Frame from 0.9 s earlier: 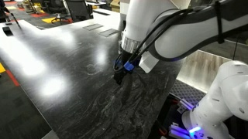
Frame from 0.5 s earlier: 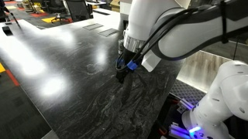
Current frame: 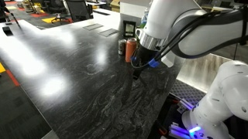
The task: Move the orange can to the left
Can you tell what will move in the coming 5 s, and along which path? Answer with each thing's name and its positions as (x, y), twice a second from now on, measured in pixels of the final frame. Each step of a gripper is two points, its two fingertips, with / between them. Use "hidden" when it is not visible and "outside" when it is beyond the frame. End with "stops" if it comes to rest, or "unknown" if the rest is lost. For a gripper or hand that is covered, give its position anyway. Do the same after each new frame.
robot gripper: (135, 79)/(135, 69) (151, 72)/(149, 61) (156, 67)/(152, 56) (159, 61)/(155, 50) (159, 58)/(154, 48) (155, 59)/(149, 49) (152, 53)/(147, 46) (149, 48)/(145, 42) (144, 45)/(140, 41) (138, 44)/(135, 40) (134, 43)/(131, 39)

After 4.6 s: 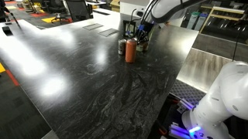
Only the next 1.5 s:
orange can: (131, 51) (127, 52) (124, 53) (120, 54)
robot gripper: (137, 44)/(134, 39) (133, 43)/(130, 39) (128, 43)/(125, 39) (126, 45)/(123, 41)

